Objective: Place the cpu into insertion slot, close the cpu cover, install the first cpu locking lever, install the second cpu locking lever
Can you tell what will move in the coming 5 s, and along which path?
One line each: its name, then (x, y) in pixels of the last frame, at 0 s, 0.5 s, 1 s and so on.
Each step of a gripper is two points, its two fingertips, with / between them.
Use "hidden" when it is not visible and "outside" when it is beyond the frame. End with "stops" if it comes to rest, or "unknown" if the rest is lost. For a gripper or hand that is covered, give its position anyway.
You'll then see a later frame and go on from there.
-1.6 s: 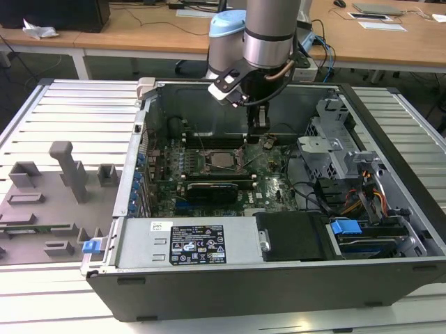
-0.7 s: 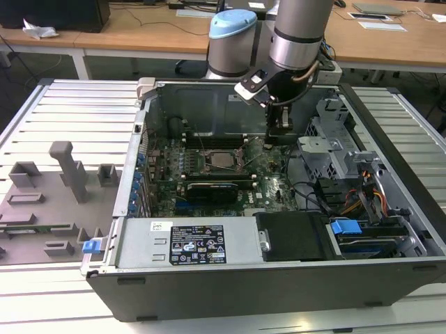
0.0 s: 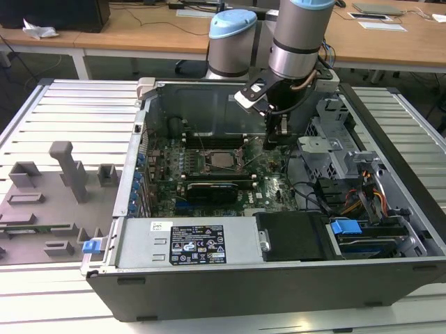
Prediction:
metal CPU socket cover: (250, 152) (250, 152) (249, 151) (247, 151) (244, 150) (240, 149) (238, 149) (232, 153) (224, 159) stops
gripper: (269, 148)/(269, 148) (269, 148)/(269, 148) (264, 148)/(264, 147) (263, 147)/(263, 147) (260, 147)/(260, 147) (255, 147)/(255, 147) (250, 147)/(250, 147) (245, 147)/(245, 147) (243, 147)/(243, 146) (241, 147)/(241, 147) (234, 147)/(234, 147)

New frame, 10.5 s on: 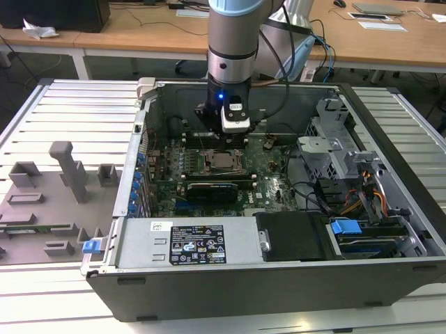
gripper: (224, 148)/(224, 148) (224, 148)/(223, 148) (223, 148)/(223, 148) (223, 149)/(222, 148) (222, 149)/(222, 149) (222, 151)/(222, 151) (222, 153)/(222, 153) (222, 154)/(221, 154) (221, 155)/(221, 155) (219, 156)/(218, 156) (216, 158)/(215, 158)

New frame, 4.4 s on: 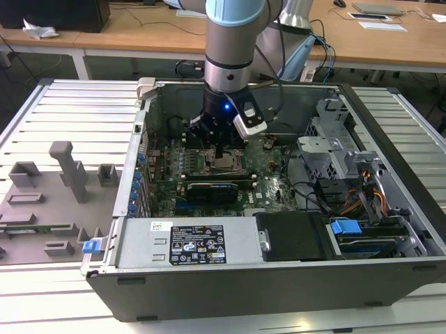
gripper: (219, 156)/(219, 156) (216, 158)/(216, 158) (215, 158)/(215, 158) (214, 160)/(214, 160) (212, 161)/(212, 161) stops

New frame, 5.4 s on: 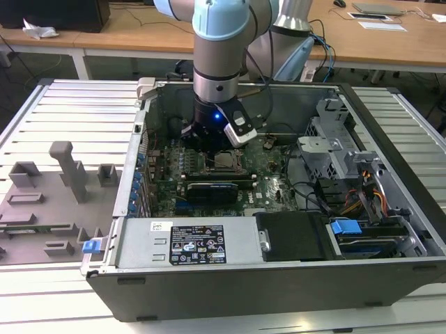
gripper: (211, 163)/(211, 163) (212, 163)/(211, 163) (213, 161)/(213, 161) (218, 161)/(218, 161) (223, 161)/(223, 161) (224, 158)/(224, 158) (226, 157)/(226, 157) (228, 154)/(228, 154) stops

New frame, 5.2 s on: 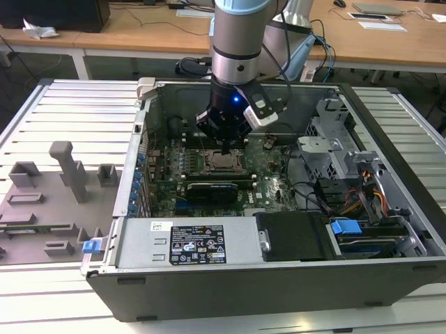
gripper: (225, 152)/(225, 152) (225, 152)/(225, 152) (225, 152)/(225, 152) (225, 150)/(225, 150) (226, 146)/(226, 146) (226, 144)/(226, 144) (222, 144)/(222, 144) (216, 144)/(216, 144) (211, 144)/(211, 144) (201, 144)/(201, 144) (196, 142)/(196, 142)

